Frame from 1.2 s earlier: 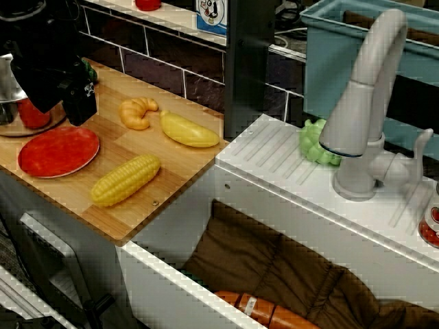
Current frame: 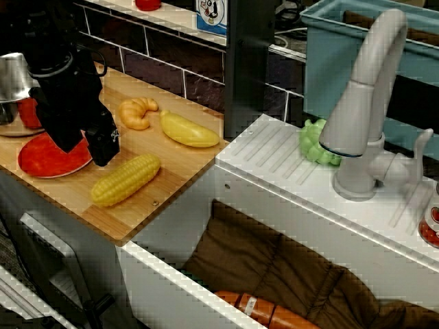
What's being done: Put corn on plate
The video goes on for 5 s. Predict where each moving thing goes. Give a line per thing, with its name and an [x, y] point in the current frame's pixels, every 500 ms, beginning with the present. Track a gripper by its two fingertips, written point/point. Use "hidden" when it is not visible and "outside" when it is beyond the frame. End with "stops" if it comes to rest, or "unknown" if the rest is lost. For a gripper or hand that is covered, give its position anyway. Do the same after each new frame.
yellow corn cob: [126, 180] [119, 175] [111, 171] [103, 167] [95, 164] [79, 137] [62, 109] [46, 81] [39, 100] [44, 120] [46, 134]
black robot gripper: [67, 151]/[102, 165] [78, 154]/[111, 168] [90, 157]/[120, 170] [92, 156]/[119, 169] [86, 154]/[110, 164] [71, 126]/[94, 137] [56, 99]/[78, 109] [41, 71]/[62, 82] [33, 90]/[53, 101] [37, 110]/[57, 121] [38, 125]/[58, 135]

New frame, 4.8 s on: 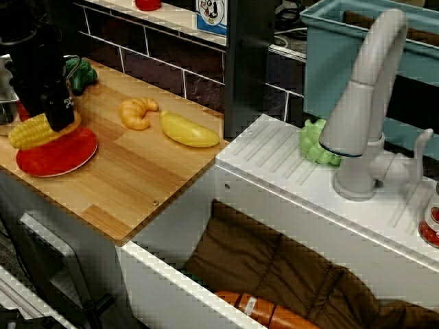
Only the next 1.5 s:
yellow corn cob: [45, 130] [48, 142] [49, 149] [48, 149]
black robot gripper: [38, 121]/[58, 131] [39, 131]/[59, 142] [38, 137]/[60, 149] [35, 136]/[61, 149]

